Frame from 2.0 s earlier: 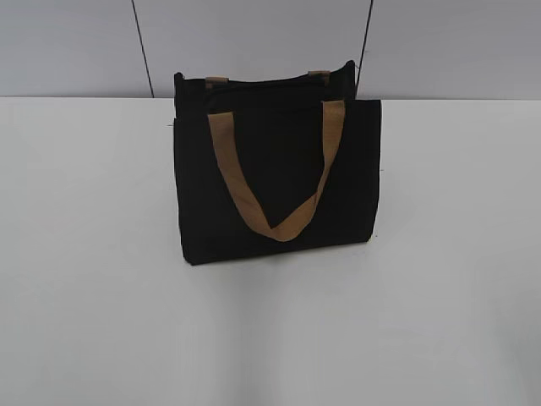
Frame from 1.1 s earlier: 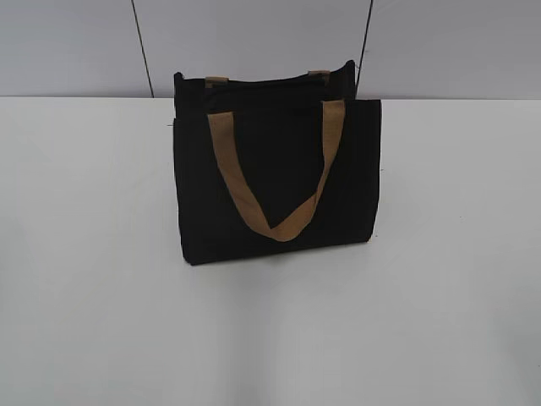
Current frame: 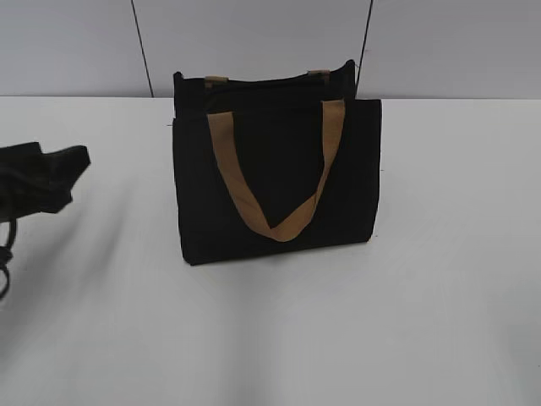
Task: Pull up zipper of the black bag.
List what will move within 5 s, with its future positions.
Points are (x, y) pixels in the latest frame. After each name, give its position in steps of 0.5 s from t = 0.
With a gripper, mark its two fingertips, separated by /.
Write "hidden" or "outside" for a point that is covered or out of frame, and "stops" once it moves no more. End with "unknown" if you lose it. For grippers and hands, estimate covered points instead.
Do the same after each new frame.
metal zipper pull with ring: hidden hidden hidden hidden (173, 117) (177, 94) (176, 91) (175, 91) (173, 90) (176, 88) (180, 85)
robot's left gripper: (38, 151)/(79, 155) (147, 177)/(174, 190) (184, 168)/(204, 183) (198, 176)/(202, 179) (172, 132)/(174, 132) (151, 72)/(152, 72) (146, 60)/(147, 60) (144, 62)/(146, 62) (146, 73)/(147, 73) (156, 70)/(157, 70) (154, 57)/(155, 57)
robot's right gripper: outside outside outside outside outside outside outside (475, 209)/(503, 176) (286, 120)/(308, 97) (163, 117)/(185, 97) (167, 129)/(189, 113)

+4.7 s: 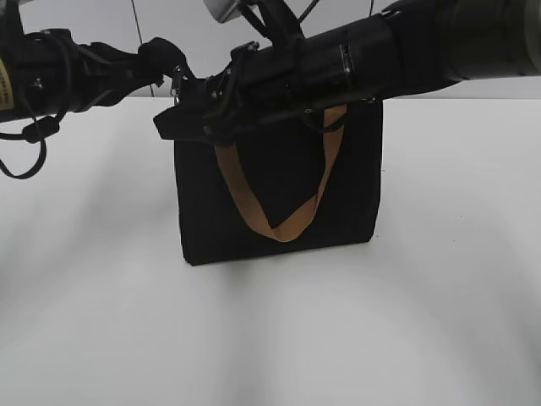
metal zipper pull with ring: (177, 88) (181, 83) (183, 81) (175, 82) (174, 80) (247, 77) (327, 74) (347, 79) (331, 91) stops
robot's left gripper: (156, 67)/(157, 67) (155, 58)/(156, 58) (156, 61)/(157, 61) (130, 88)/(132, 88) (123, 97)/(124, 98) (121, 99)/(122, 99) (123, 99)/(124, 99) (123, 100)/(124, 100) (106, 98)/(139, 96) (108, 102)/(140, 92) (50, 70)/(86, 65)
robot's right gripper: (160, 125)/(181, 106) (166, 124)/(189, 109) (173, 103)/(185, 98) (180, 98)/(180, 98) (178, 79)/(178, 79) (264, 75)/(264, 75) (345, 66)/(345, 66) (368, 74)/(368, 74) (343, 101)/(369, 97) (371, 132)/(397, 125) (465, 96)/(497, 80)

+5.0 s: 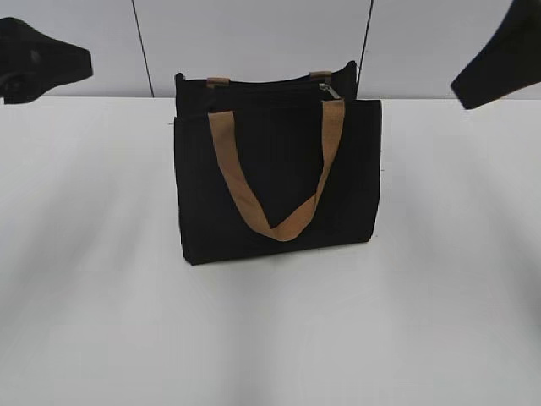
robot's left gripper: (50, 70)/(86, 65) (34, 91)/(66, 89) (39, 94)/(71, 92) (44, 97)/(75, 95) (25, 87)/(59, 86) outside/(17, 64) outside outside stops
robot's right gripper: (465, 96)/(497, 80) outside outside stops

